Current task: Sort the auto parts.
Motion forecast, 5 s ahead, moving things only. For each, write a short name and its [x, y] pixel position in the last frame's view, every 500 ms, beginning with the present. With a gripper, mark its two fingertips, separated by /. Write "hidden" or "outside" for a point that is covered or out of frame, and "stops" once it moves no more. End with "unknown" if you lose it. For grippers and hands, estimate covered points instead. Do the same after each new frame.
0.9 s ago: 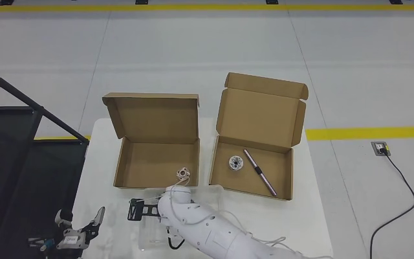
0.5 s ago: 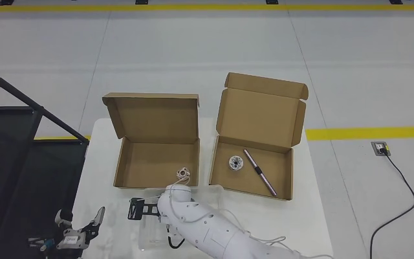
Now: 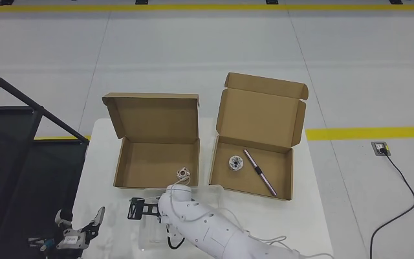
silver cylindrical metal part: hidden hidden hidden hidden hidden [154, 192] [153, 191] [155, 185] [162, 173] [159, 165] hidden
robot's right gripper: [159, 223]/[163, 196] [159, 223]/[164, 196] [162, 218]/[165, 201] [163, 217]/[165, 204] [159, 217]/[160, 203] [161, 208]/[162, 194] [158, 208]/[158, 194] [148, 195]/[151, 180] [161, 187]/[165, 170] [149, 167]/[156, 154] [156, 171]/[162, 160]

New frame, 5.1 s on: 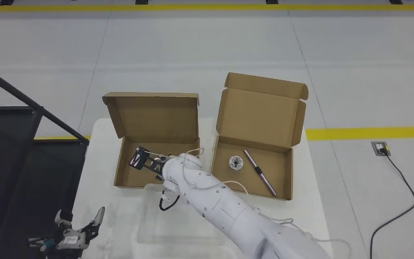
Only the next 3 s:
robot's right gripper: [156, 171]/[162, 160] [159, 183]/[164, 171] [162, 185]/[168, 173] [161, 186]/[168, 171] [156, 189]/[168, 164] [135, 183]/[148, 155] [134, 184]/[152, 152]

